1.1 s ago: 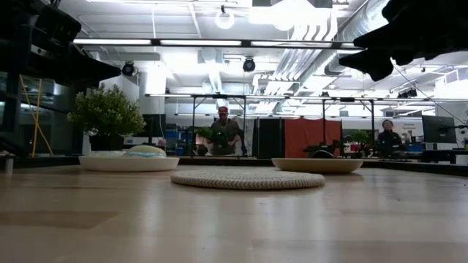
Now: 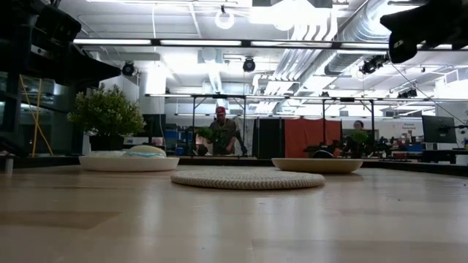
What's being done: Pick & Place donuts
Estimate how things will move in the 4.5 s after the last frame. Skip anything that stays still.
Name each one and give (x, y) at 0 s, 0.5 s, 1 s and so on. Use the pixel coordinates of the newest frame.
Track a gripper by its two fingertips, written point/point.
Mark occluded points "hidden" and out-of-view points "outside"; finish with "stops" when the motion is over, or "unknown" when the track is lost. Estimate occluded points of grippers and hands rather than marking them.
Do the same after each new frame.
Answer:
robot's right gripper: (381, 20)/(381, 20) (387, 5)/(387, 5) (385, 21)/(385, 21) (376, 51)/(376, 51) (370, 64)/(370, 64) (368, 66)/(368, 66) stops

